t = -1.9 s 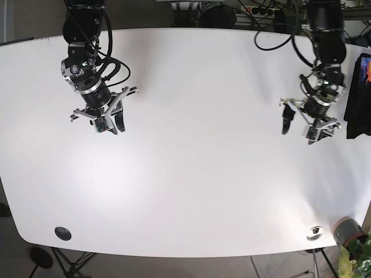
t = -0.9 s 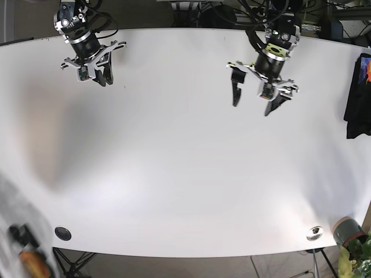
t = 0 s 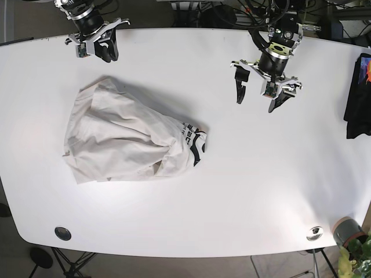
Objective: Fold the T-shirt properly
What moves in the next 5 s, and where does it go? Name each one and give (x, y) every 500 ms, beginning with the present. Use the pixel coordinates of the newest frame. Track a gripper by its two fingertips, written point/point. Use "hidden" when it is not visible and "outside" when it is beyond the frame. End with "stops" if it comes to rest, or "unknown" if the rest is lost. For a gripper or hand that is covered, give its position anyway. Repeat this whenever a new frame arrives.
white printed T-shirt: (128, 137) (128, 137) (128, 137) (128, 137) (128, 137) (128, 137) (128, 137) (128, 137) (128, 137) (123, 135) (114, 136)
robot's left gripper: (269, 107)/(242, 99) (266, 106)/(239, 98) (267, 108)/(240, 100) (267, 110)/(240, 102) (265, 115)/(238, 106) (265, 115)/(238, 107) (265, 118)/(238, 109) (265, 119)/(238, 110) (266, 123)/(239, 114) (248, 146)/(220, 135) (220, 184)/(190, 173)
robot's right gripper: (115, 60)/(109, 61) (113, 70)/(108, 71) (113, 73)/(108, 74) (87, 91)/(73, 90) (74, 104)/(64, 100) (67, 104)/(61, 97) (81, 107)/(75, 100) (85, 107)/(81, 101) (82, 102)/(81, 101) (74, 113)/(72, 113) (61, 136)/(59, 136)

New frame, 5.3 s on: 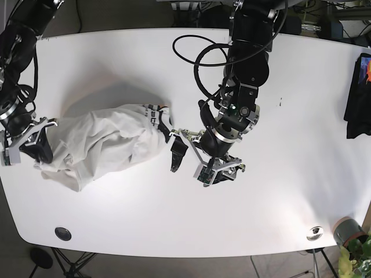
white printed T-shirt: (104, 141) (110, 164) (130, 191) (136, 198) (141, 206) (145, 211) (145, 211) (145, 211) (145, 211) (146, 211) (156, 213)
robot's left gripper: (206, 185)/(178, 172) (215, 176)/(187, 165) (245, 168)/(217, 162) (254, 164)/(226, 159) (248, 167)/(220, 158) (216, 158)/(193, 142) (202, 156)/(179, 144) (197, 163)/(171, 149) (186, 168)/(161, 153) (187, 162)/(186, 161) (227, 179)/(226, 179)
robot's right gripper: (50, 162)/(48, 163) (75, 217)/(73, 219) (109, 276)/(107, 277) outside outside outside outside outside outside outside outside

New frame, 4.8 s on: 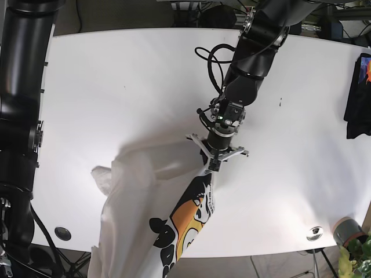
white printed T-shirt: (152, 209) (162, 219) (206, 229) (212, 235) (187, 222) (181, 177) (185, 152) (183, 138) (184, 125) (185, 118) (185, 117)
robot's left gripper: (209, 169)/(209, 169) (260, 203)/(259, 203) (309, 248)/(307, 248) (323, 257)/(321, 257) (312, 231)/(311, 231) (285, 179)/(284, 178) (273, 122)/(272, 121) (274, 89)/(273, 89) (286, 72)/(285, 72) (281, 69)/(280, 69) (282, 75)/(281, 75)
robot's right gripper: outside outside outside outside outside (45, 219)/(43, 219) (47, 154)/(45, 154) (54, 116)/(53, 115) (64, 92)/(63, 92) (67, 82)/(66, 81) (71, 71)/(67, 69)

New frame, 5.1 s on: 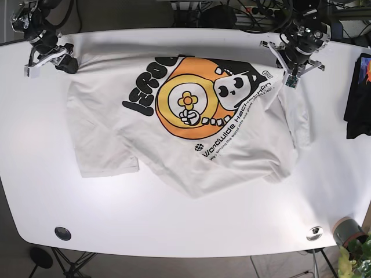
white printed T-shirt: (185, 117) (187, 113) (187, 113) (187, 113) (187, 111) (188, 110) (188, 110) (188, 110) (189, 109) (193, 107) (196, 96)
robot's left gripper: (283, 77)/(281, 76) (289, 85)/(271, 78) (285, 98)/(267, 90) (274, 89)/(258, 76) (285, 90)/(269, 78) (304, 152)/(285, 145) (304, 189)/(283, 190) (293, 185)/(273, 185) (289, 173)/(277, 173) (295, 155)/(294, 155) (305, 127)/(304, 127)
robot's right gripper: (74, 72)/(66, 68) (78, 70)/(64, 64) (76, 82)/(64, 73) (80, 85)/(67, 76) (100, 88)/(87, 80) (97, 79)/(96, 78) (96, 79)/(95, 78) (95, 79)/(94, 79) (95, 80)/(94, 79) (94, 82)/(94, 81) (93, 85)/(92, 84)

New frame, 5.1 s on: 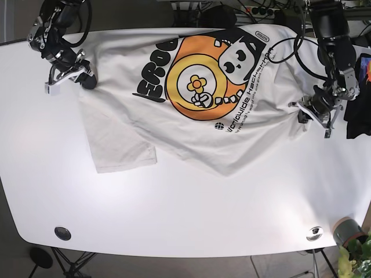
white printed T-shirt: (197, 94) (198, 93) (198, 93) (198, 93) (198, 93) (199, 97) (201, 103) (203, 109) (203, 152) (202, 206) (197, 239)
robot's left gripper: (302, 121)/(302, 121) (315, 126)/(297, 125) (331, 143)/(311, 145) (312, 144)/(292, 143) (302, 137)/(283, 132) (290, 133)/(289, 132) (299, 136)/(297, 136) (294, 159)/(292, 158) (306, 205)/(304, 204) (325, 259)/(323, 259) outside
robot's right gripper: (92, 87)/(92, 87) (93, 87)/(92, 87) (93, 87)/(92, 87) (93, 87)/(92, 86) (93, 86)/(92, 85) (93, 87)/(92, 86) (93, 87)/(92, 87) (89, 126)/(88, 126) (73, 173)/(73, 173) (62, 240)/(61, 240) outside

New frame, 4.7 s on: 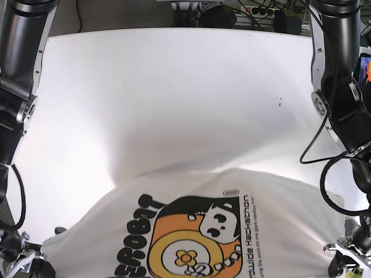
white printed T-shirt: (200, 231) (194, 244) (191, 209) (195, 191) (200, 173) (203, 159) (203, 159) (203, 159) (202, 158) stops
folded black T-shirt: (359, 97) (359, 97) (359, 97) (359, 97) (359, 97) (360, 98) (360, 103) (361, 108) hidden hidden hidden
robot's left gripper: (335, 277)/(333, 277) outside (324, 230)/(322, 230) (309, 172)/(308, 171) (311, 142)/(310, 142) (315, 135)/(314, 134) (316, 135)/(314, 135) (315, 135)/(314, 135) (316, 135)/(314, 135) (327, 144)/(325, 144) (331, 175)/(329, 175)
robot's right gripper: (54, 273)/(53, 273) outside (33, 232)/(32, 232) (38, 157)/(37, 157) (69, 133)/(62, 132) (95, 155)/(74, 153) (114, 155)/(95, 152) (126, 149)/(107, 146) (121, 148)/(118, 148) (105, 142)/(103, 142) (72, 167)/(71, 167)

